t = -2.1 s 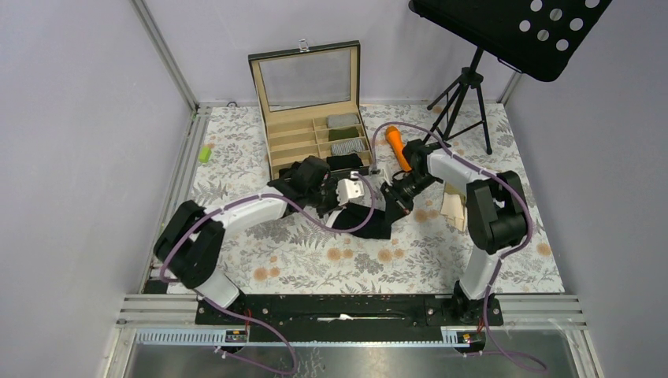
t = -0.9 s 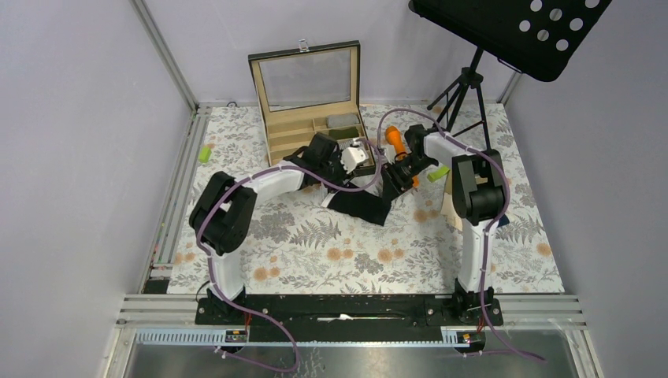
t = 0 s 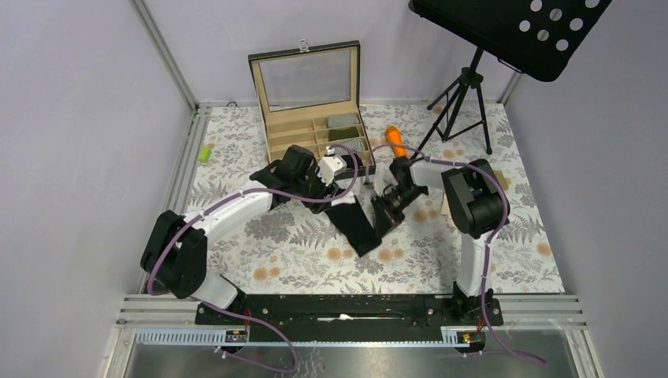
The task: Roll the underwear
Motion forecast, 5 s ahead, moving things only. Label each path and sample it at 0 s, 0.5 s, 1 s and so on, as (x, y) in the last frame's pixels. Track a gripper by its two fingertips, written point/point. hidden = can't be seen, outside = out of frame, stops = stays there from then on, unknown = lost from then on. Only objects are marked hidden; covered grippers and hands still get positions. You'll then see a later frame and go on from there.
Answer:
robot's left gripper: (321, 195)/(330, 205) (335, 208)/(341, 217) (336, 213)/(341, 222) (362, 193)/(362, 206) (322, 193)/(330, 214) (298, 203)/(308, 221) (295, 205)/(305, 223) (318, 226)/(317, 248) (345, 249)/(338, 265) (356, 259)/(348, 273) (356, 258)/(353, 263)
robot's right gripper: (376, 239)/(377, 238) (386, 223)/(393, 220) (402, 208)/(409, 202) (406, 217)/(415, 205) (384, 251)/(383, 238) (370, 265)/(366, 252) (365, 253)/(364, 251) (360, 259)/(360, 259) (366, 248)/(366, 239) (376, 239)/(378, 230) (378, 241)/(381, 232)

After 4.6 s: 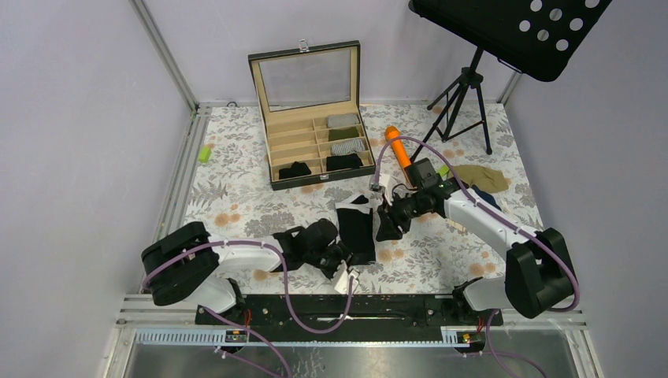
black underwear with white trim: (356, 230) (358, 222) (353, 221) (354, 216) (354, 215) (353, 219) (351, 225) stops
robot's left gripper: (357, 258)/(349, 271) (356, 257)/(355, 259) (356, 246)/(356, 247) (359, 235)/(359, 235) (355, 228)/(355, 228) (345, 225)/(348, 226) (319, 210)/(325, 213) (330, 223)/(332, 237) (353, 242)/(348, 256) (349, 245)/(348, 248) (349, 247)/(349, 248)
robot's right gripper: (376, 239)/(379, 230) (380, 243)/(383, 233) (381, 255)/(382, 234) (364, 254)/(362, 231) (363, 250)/(362, 235) (355, 240)/(355, 239) (357, 249)/(357, 248) (357, 242)/(357, 242) (357, 243)/(357, 243) (356, 243)/(357, 243) (369, 220)/(375, 213)

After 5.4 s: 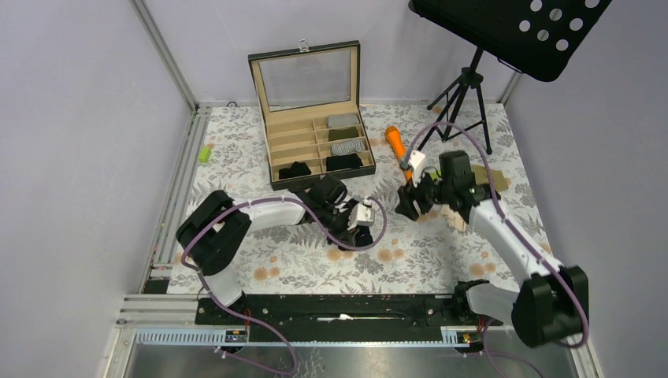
robot's left gripper: (355, 246)/(355, 247) (355, 243)/(355, 244) (354, 241)/(354, 242) (348, 237)/(349, 239) (310, 197)/(316, 202) (314, 200)/(320, 218) (341, 235)/(338, 254) (341, 236)/(338, 248) (344, 245)/(344, 247) (355, 241)/(355, 242) (361, 238)/(361, 239)
robot's right gripper: (396, 209)/(406, 195) (379, 251)/(379, 232) (362, 255)/(357, 238) (354, 243)/(354, 243) (349, 244)/(349, 244) (347, 236)/(347, 236) (347, 237)/(347, 237) (347, 238)/(347, 238) (352, 218)/(358, 212) (395, 189)/(412, 167) (393, 240)/(396, 215)

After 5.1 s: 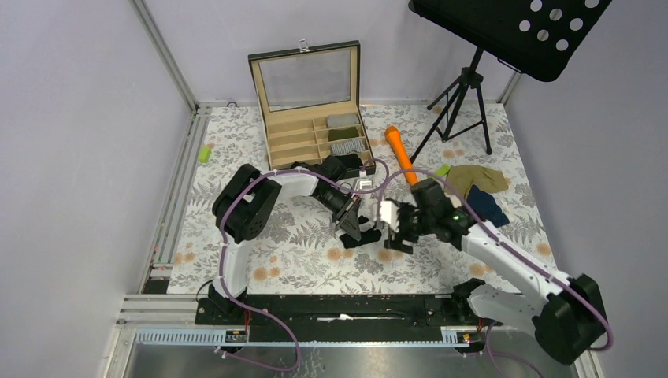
robot's left gripper: (361, 238)/(361, 239) (359, 237)/(360, 237) (356, 237)/(358, 238) (338, 222)/(339, 223) (345, 231)/(346, 231) (344, 224)/(347, 224) (289, 156)/(299, 157) (332, 201)/(337, 224) (347, 238)/(345, 259) (348, 243)/(348, 247) (360, 239)/(360, 243)
robot's right gripper: (387, 245)/(388, 220) (365, 251)/(359, 230) (360, 238)/(360, 238) (361, 241)/(361, 241) (360, 245)/(360, 245) (353, 253)/(353, 253) (352, 248)/(352, 248) (352, 245)/(352, 245) (352, 245)/(352, 245) (353, 236)/(359, 235) (394, 154)/(413, 135)

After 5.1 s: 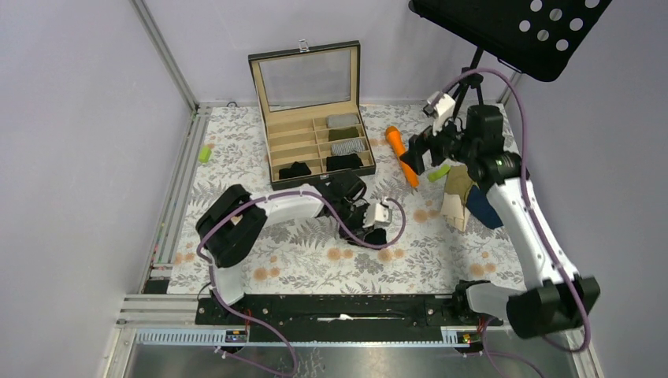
black underwear with white trim: (366, 237) (370, 238) (371, 238) (370, 240) (364, 239) (360, 237) (359, 236) (359, 235) (354, 228) hidden (296, 149)
robot's left gripper: (363, 239)/(362, 244) (365, 240)/(366, 243) (365, 243)/(366, 246) (365, 243)/(365, 246) (332, 219)/(337, 225) (312, 193)/(320, 213) (356, 224)/(354, 245) (364, 227)/(362, 243) (360, 225)/(359, 233) (335, 141)/(337, 148) (300, 143)/(302, 149)
robot's right gripper: (400, 156)/(422, 137) (424, 245)/(431, 233) (390, 253)/(388, 231) (379, 248)/(376, 236) (373, 242)/(372, 240) (370, 239)/(370, 236) (369, 240)/(369, 238) (369, 240)/(369, 238) (379, 223)/(383, 214) (410, 212)/(423, 199) (415, 225)/(431, 213)

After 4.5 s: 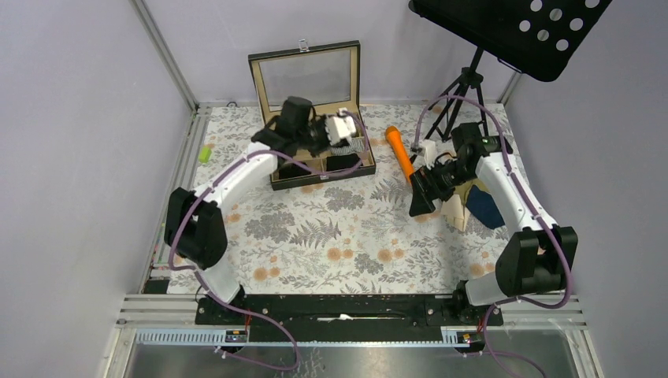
robot's left gripper: (332, 137)/(334, 144) (299, 145)/(301, 151) (299, 154)/(301, 160) (298, 153)/(299, 159) (296, 155)/(298, 163) (292, 148)/(295, 162) (282, 115)/(292, 133) (315, 151)/(334, 169) (314, 173)/(332, 188) stops
robot's right gripper: (410, 213)/(424, 201) (415, 226)/(431, 213) (415, 232)/(430, 220) (414, 233)/(429, 222) (414, 233)/(429, 222) (414, 233)/(428, 222) (421, 226)/(440, 211) (436, 203)/(452, 197) (438, 214)/(451, 208) (441, 210)/(444, 209) (435, 211)/(435, 211)

